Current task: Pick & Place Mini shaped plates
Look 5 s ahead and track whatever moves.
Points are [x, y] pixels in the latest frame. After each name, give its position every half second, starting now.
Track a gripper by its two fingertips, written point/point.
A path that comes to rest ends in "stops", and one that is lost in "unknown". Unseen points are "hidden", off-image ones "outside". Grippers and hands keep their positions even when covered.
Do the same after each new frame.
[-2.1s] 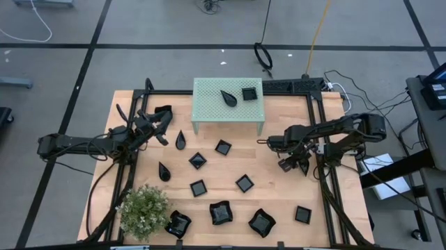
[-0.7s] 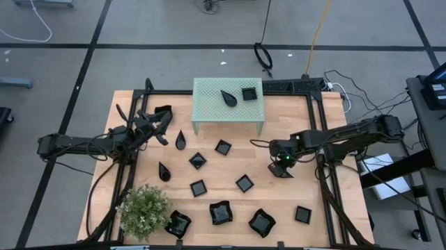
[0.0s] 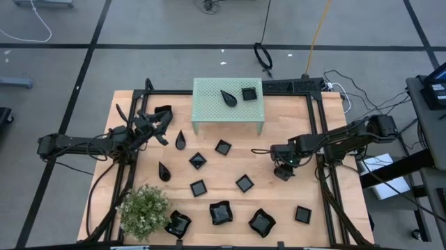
black teardrop plate: [286, 171] [278, 165] [275, 162] [270, 160] hidden hidden hidden [264, 156] [262, 155] [254, 144] [249, 105]
robot's right gripper: [283, 172]/[285, 168] [278, 162]/[278, 162] [269, 157]/[269, 157] [263, 152]/[262, 151] [259, 159]/[261, 157] [263, 155]/[269, 154] [267, 154]/[272, 155] [267, 156]/[268, 156] [265, 153]/[265, 153] [257, 140]/[257, 140] [253, 101]/[253, 101]

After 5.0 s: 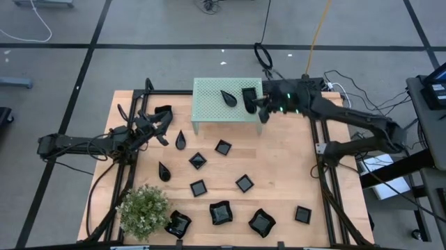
black teardrop plate: [249, 105] [238, 100] [229, 96] stops
robot's right gripper: [253, 101]/[253, 101] [235, 88]/[235, 88] [233, 93]/[233, 93] [232, 95]/[233, 93] [241, 93]/[243, 90] [265, 147]/[267, 145] [291, 200]/[293, 197] [303, 207]/[305, 203] [301, 208]/[303, 204] [301, 216]/[303, 213] [306, 218]/[306, 214]

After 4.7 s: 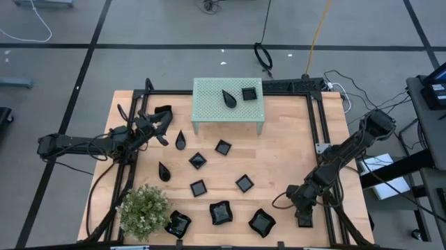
black square plate: [305, 215] [305, 217] [288, 222] [258, 157] [248, 107] [247, 92] [250, 87] [250, 88] [250, 91] stops
robot's right gripper: [303, 217]/[305, 214] [306, 217]/[306, 216] [291, 219]/[291, 219] [258, 152]/[258, 152] [253, 102]/[253, 102] [250, 91]/[250, 91] [259, 86]/[259, 86] [254, 90]/[254, 90] [255, 91]/[255, 91] [254, 91]/[255, 91] [254, 88]/[257, 86]

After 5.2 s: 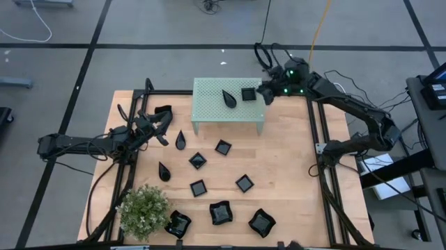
black square plate: [245, 183] [245, 183] [245, 183] [247, 182] [249, 181] [248, 156] [246, 114] [247, 90] stops
robot's right gripper: [255, 91]/[257, 88] [248, 153]/[249, 150] [246, 175]/[248, 172] [244, 183]/[246, 179] [246, 183]/[246, 183] [245, 136]/[245, 136] [250, 84]/[250, 84] stops

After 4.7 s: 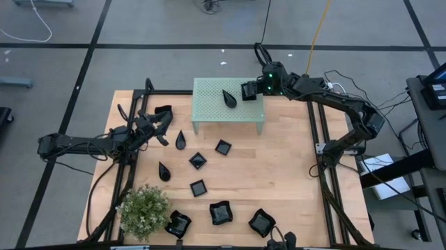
robot's left gripper: [168, 112]/[173, 117] [168, 112]/[173, 117] [168, 112]/[173, 117] [168, 112]/[173, 117] [168, 112]/[173, 117] [170, 113]/[173, 119] [171, 115]/[174, 120] [180, 120]/[184, 125] [173, 138]/[179, 140] [176, 140]/[182, 142] [181, 144]/[183, 145]
robot's right gripper: [253, 85]/[253, 85] [251, 86]/[251, 86] [249, 86]/[252, 86] [255, 75]/[259, 73] [244, 86]/[247, 82] [239, 90]/[241, 86] [239, 89]/[241, 86] [239, 89]/[241, 85] [253, 91]/[256, 87] [259, 94]/[261, 89] [259, 94]/[261, 89]

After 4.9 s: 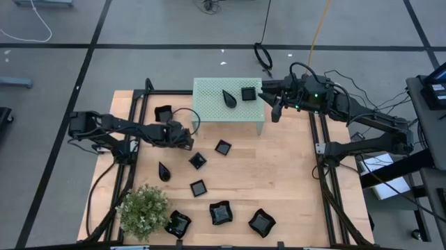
black teardrop plate: hidden hidden hidden [212, 105] [215, 99] [216, 99] [217, 101] [217, 102] [225, 98] stops
robot's left gripper: [179, 142]/[183, 143] [186, 149]/[186, 149] [202, 122]/[202, 122] [214, 102]/[214, 102] [212, 97]/[213, 97] [214, 98]/[214, 98] [214, 98]/[215, 98] [215, 99]/[217, 100] [209, 93]/[216, 98] [195, 85]/[201, 89] [187, 83]/[192, 87]
robot's right gripper: [259, 94]/[261, 89] [258, 94]/[261, 90] [244, 104]/[247, 100] [227, 107]/[229, 100] [223, 101]/[226, 94] [219, 101]/[223, 94] [220, 99]/[221, 97] [221, 97]/[221, 97] [228, 95]/[228, 95] [234, 92]/[234, 92] [230, 96]/[230, 96]

